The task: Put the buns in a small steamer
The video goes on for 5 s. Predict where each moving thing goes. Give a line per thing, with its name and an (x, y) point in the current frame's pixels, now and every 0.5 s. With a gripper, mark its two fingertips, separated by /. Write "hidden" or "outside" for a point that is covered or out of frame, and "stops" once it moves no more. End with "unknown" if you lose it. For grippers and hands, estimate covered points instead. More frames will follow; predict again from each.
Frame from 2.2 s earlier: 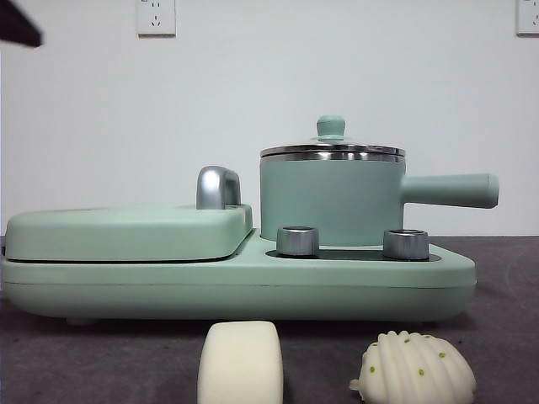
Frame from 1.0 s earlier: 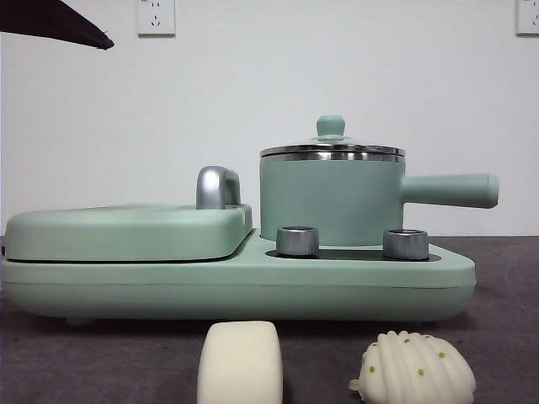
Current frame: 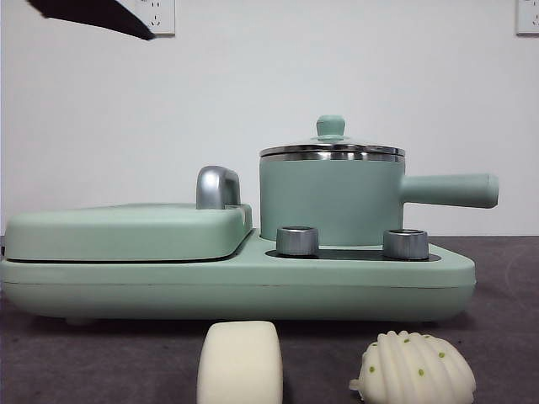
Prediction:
glass lid with green knob: (333, 136) (333, 136) (333, 136) (333, 136) (333, 136) (332, 136) (326, 114) (279, 86) (177, 104) (136, 105) (136, 105)
left gripper: (154, 37)/(184, 0) (218, 58)/(263, 9) (280, 102)/(337, 61) (310, 136)/(365, 120) (315, 136)/(352, 127) (316, 137)/(347, 133) (311, 111)/(339, 107) (265, 77)/(292, 73) (168, 96)/(190, 96) (128, 99)/(151, 98) (128, 99)/(151, 98)
right gripper: outside outside outside outside outside outside outside outside (400, 0)/(473, 89) (235, 130)/(346, 201) (168, 320)/(300, 329)

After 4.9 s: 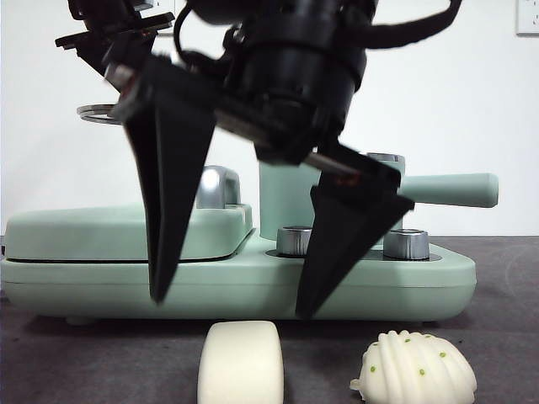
glass lid with green knob: (136, 105) (136, 105) (135, 105) (135, 106) (135, 112) (136, 113) (136, 113) (155, 112) (163, 111) stops
smooth white bun: (240, 366) (248, 360) (258, 138) (311, 132) hidden hidden hidden hidden hidden hidden hidden
ridged bun with green specks: (414, 370) (414, 370) (414, 370) (414, 370) (414, 370) (414, 370) (414, 370) (414, 370) (414, 370) (414, 371) (400, 329)
left gripper: (128, 99)/(151, 98) (128, 99)/(151, 98) (126, 99)/(149, 98) (126, 100)/(149, 99) (127, 105)/(150, 105) (127, 106)/(150, 106) (127, 106)/(150, 106) (146, 104)/(169, 104) (155, 104)/(178, 104) stops
right gripper: (157, 301)/(303, 317) (209, 384)/(287, 370) (235, 139)/(286, 134) (296, 134)/(328, 140) (289, 171)/(334, 179) (269, 133)/(322, 148) (288, 30)/(353, 58) (407, 72)/(497, 97) (388, 353)/(499, 327) (364, 369)/(467, 349) (370, 330)/(436, 314)

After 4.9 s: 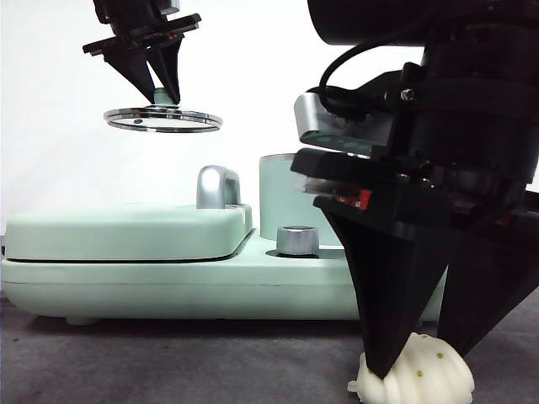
glass lid with green knob: (163, 111) (163, 111) (163, 111) (163, 111) (163, 111) (163, 111) (211, 107) (283, 96) (326, 106) (331, 133) (333, 136)
ridged bun with green specks: (413, 371) (370, 225) (356, 130) hidden hidden hidden hidden hidden hidden hidden hidden
left gripper: (155, 104)/(178, 104) (154, 104)/(178, 104) (154, 104)/(178, 104) (155, 104)/(178, 104) (155, 104)/(178, 104) (155, 104)/(178, 104) (200, 98)/(223, 97) (268, 86)/(295, 83) (310, 99)/(338, 96) (316, 133)/(343, 131) (312, 139)/(350, 133)
right gripper: (379, 376)/(451, 358) (347, 216)/(399, 205) (340, 123)/(376, 117) (338, 150)/(366, 147) (333, 168)/(373, 168) (320, 124)/(367, 130) outside outside outside outside outside

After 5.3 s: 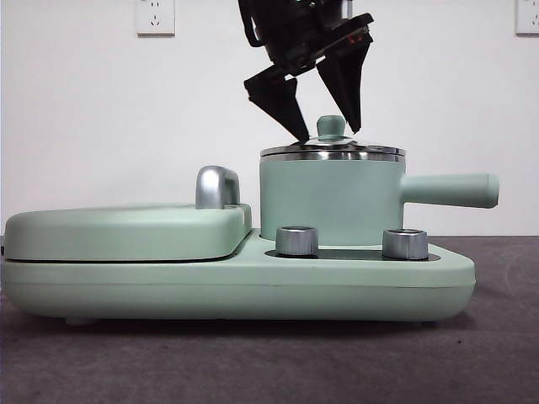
left gripper: (306, 141)/(356, 132) (264, 38)/(321, 5) outside outside outside outside outside outside outside outside outside

